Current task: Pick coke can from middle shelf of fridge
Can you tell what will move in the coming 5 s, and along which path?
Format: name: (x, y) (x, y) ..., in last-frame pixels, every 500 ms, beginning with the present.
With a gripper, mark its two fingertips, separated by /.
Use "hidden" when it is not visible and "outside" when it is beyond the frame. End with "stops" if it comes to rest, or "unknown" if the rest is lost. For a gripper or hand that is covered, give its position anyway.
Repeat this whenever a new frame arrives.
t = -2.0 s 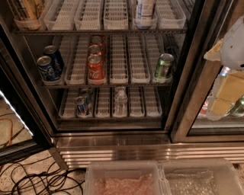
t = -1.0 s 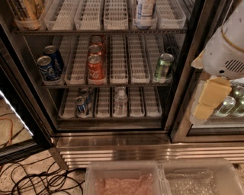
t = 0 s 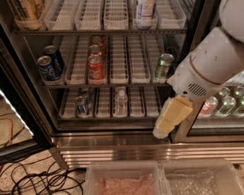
robot gripper with yellow fingers: (159, 136)/(168, 82) (140, 134)/(161, 86) (135, 133)/(159, 86) (127, 129)/(154, 85) (116, 114)/(149, 81) (112, 112)/(146, 80) (108, 110)/(143, 80) (93, 105)/(128, 78) (88, 102)/(124, 76) (83, 101)/(117, 77) (82, 94)/(115, 74)

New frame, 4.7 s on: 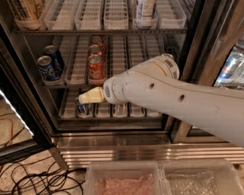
robot gripper with yellow fingers: (80, 100)/(114, 77) (83, 91)/(116, 72) (87, 85)/(118, 68) (86, 82)/(116, 66) (84, 79)/(114, 65) (80, 76)/(111, 62) (76, 70)/(108, 58) (75, 71)/(107, 60) (75, 71)/(107, 61) (78, 69)/(108, 62) (81, 68)/(109, 63)

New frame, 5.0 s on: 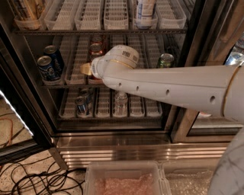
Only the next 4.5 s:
red Coca-Cola can: (97, 67) (97, 67) (98, 66) (98, 66) (97, 67) (95, 69) (93, 72) (90, 77) (98, 90) (104, 102)
red Coca-Cola can: (97, 57) (97, 58) (96, 58) (96, 59) (96, 62) (96, 64) (96, 66) (96, 68) stops
red Coca-Cola can: (98, 48) (98, 48) (98, 48) (98, 49) (98, 50) (98, 51) (98, 53) (98, 54) stops
red Coca-Cola can: (99, 40) (99, 40) (99, 40) (99, 41) (99, 42) (99, 43) (99, 44) (99, 45) stops
robot gripper with yellow fingers: (81, 68)/(109, 63) (84, 67)/(108, 64) (88, 67)/(107, 65) (88, 67)/(108, 65) (87, 68)/(107, 66) (85, 70)/(105, 68) (82, 74)/(103, 71) (79, 77)/(101, 76) (87, 89)/(109, 87) (93, 99)/(115, 98)

